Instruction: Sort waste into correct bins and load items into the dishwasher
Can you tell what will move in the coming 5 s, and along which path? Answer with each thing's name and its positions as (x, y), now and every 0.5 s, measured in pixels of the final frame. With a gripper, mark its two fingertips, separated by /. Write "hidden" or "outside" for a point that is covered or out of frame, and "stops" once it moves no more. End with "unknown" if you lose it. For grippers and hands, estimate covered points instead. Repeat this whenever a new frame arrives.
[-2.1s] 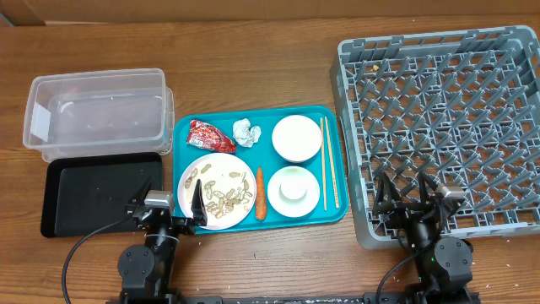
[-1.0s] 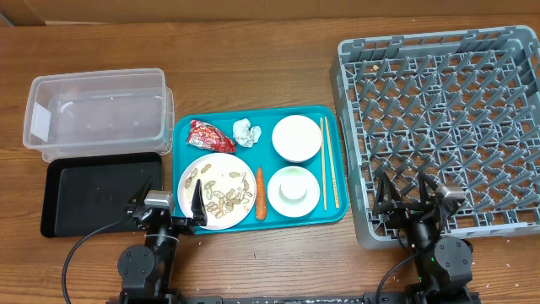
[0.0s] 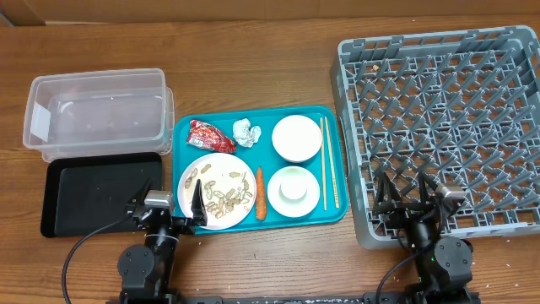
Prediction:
robot's right gripper: (385, 175)/(425, 177) (385, 175)/(425, 177) (385, 175)/(425, 177) (385, 175)/(425, 177) (385, 175)/(425, 177) (385, 175)/(425, 177) (383, 175)/(422, 175) (391, 185)/(434, 183) (388, 161)/(437, 166) (332, 164)/(369, 160) (280, 186)/(321, 176)

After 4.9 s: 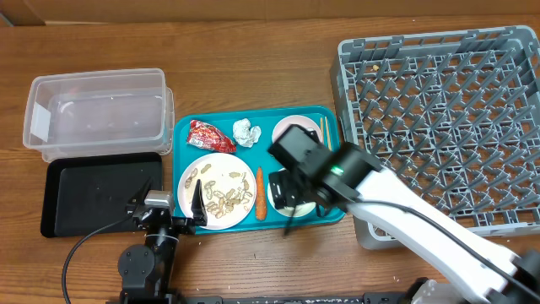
white cup: hidden hidden hidden hidden (385, 129) (385, 144) (381, 154) (381, 155) hidden (381, 155) (381, 155)
robot's left gripper: (153, 178)/(198, 181) (153, 178)/(198, 181) (153, 178)/(198, 181) (153, 178)/(198, 181) (153, 178)/(198, 181) (153, 178)/(198, 181) (153, 178)/(198, 181) (151, 173)/(197, 177) (185, 173)/(224, 191) (189, 179)/(226, 195) (189, 179)/(226, 195)
robot's right gripper: (284, 189)/(325, 179) (276, 188)/(315, 179) (283, 189)/(310, 184) (291, 182)/(316, 177) (373, 135)/(403, 142) (383, 133)/(411, 139) (377, 142)/(414, 148) (382, 130)/(432, 142) (325, 173)/(358, 173) (312, 187)/(336, 189) (321, 196)/(323, 196)

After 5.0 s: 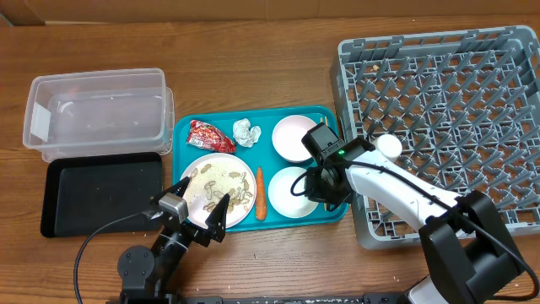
white bowl: (294, 192) (313, 155) (434, 78) (451, 87) (447, 78) (429, 86) (409, 111) stops
robot's right gripper: (321, 196)/(323, 196) (348, 158)/(348, 158) (467, 103)/(467, 103) (467, 100)/(468, 100) (463, 87)/(464, 88) (429, 92)/(442, 91) (354, 103)/(393, 94) (298, 148)/(327, 147) (306, 155)/(325, 159) (314, 154)/(323, 157) (324, 153)/(324, 153)

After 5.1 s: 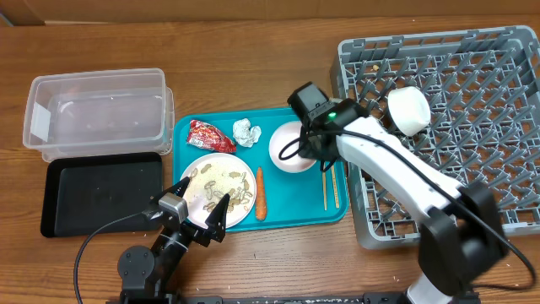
pale pink bowl: (294, 147) (392, 84) (465, 70) (483, 87) (465, 91) (450, 100) hidden hidden (435, 107) stops
robot's left gripper: (189, 179)/(226, 195) (189, 179)/(226, 195) (189, 179)/(226, 195) (189, 179)/(226, 195) (189, 179)/(226, 195) (189, 179)/(226, 195) (189, 179)/(226, 195) (188, 178)/(226, 194) (203, 184)/(235, 202) (189, 190)/(225, 200) (217, 161)/(256, 170)
robot's right gripper: (326, 147)/(326, 147) (440, 86)/(440, 86) (518, 91)/(518, 91) (494, 99)/(494, 99) (470, 95)/(471, 95) (441, 105)/(459, 103) (399, 97)/(435, 100) (367, 135)/(400, 136) (384, 158)/(437, 154) stops

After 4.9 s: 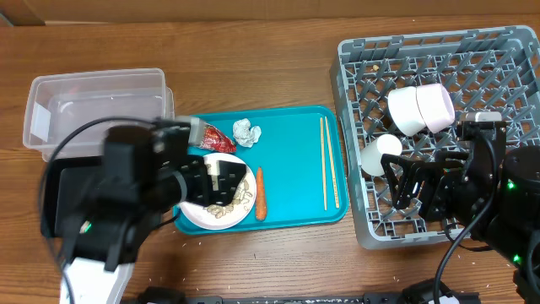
wooden chopstick: (323, 164) (323, 164) (323, 164) (323, 164) (323, 164) (323, 164) (323, 164) (322, 164) (323, 156) (349, 114) (381, 103)
robot's left gripper: (208, 161)/(247, 168) (248, 168)/(283, 173) (261, 187)/(289, 192) (274, 190)/(299, 189) (209, 170)/(242, 160) (136, 164)/(190, 149) (120, 164)/(177, 147) (124, 160)/(180, 143) (131, 157)/(185, 142) (126, 172)/(181, 155) (93, 200)/(153, 179)
robot's right gripper: (383, 158)/(436, 154) (383, 158)/(436, 154) (383, 158)/(436, 154) (383, 158)/(436, 154) (381, 149)/(434, 144) (312, 167)/(355, 166) (303, 164)/(335, 166) (311, 171)/(332, 173) (323, 178)/(324, 178) (342, 127)/(342, 127) (383, 119)/(383, 119)

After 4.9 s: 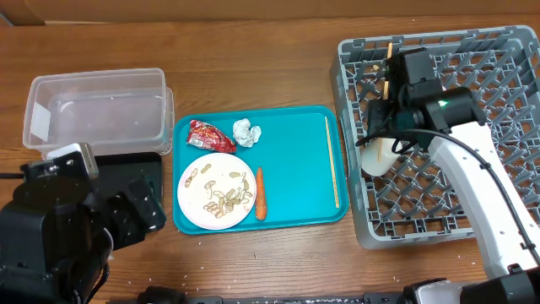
wooden chopstick: (385, 102) (364, 106) hidden (359, 123) (359, 123) (359, 123) (360, 120) stops
wooden chopstick: (332, 162) (332, 162) (332, 162) (332, 162) (325, 167) (341, 115) (362, 95) (366, 106) stops
robot's left gripper: (93, 200)/(153, 179) (94, 198)/(153, 177) (94, 198)/(153, 177) (94, 198)/(153, 177) (94, 198)/(153, 177) (94, 198)/(153, 177) (94, 198)/(153, 177) (94, 198)/(153, 177) (94, 199)/(153, 177) (114, 177)/(168, 156) (191, 178)/(223, 170)
robot's right gripper: (385, 123)/(385, 123) (364, 122)/(381, 120) (324, 144)/(343, 140) (321, 166)/(343, 164) (326, 172)/(327, 172) (330, 119)/(331, 119) (374, 97)/(375, 97) (365, 92)/(403, 90) (390, 123)/(448, 121) (385, 126)/(442, 122) (376, 121)/(431, 118)

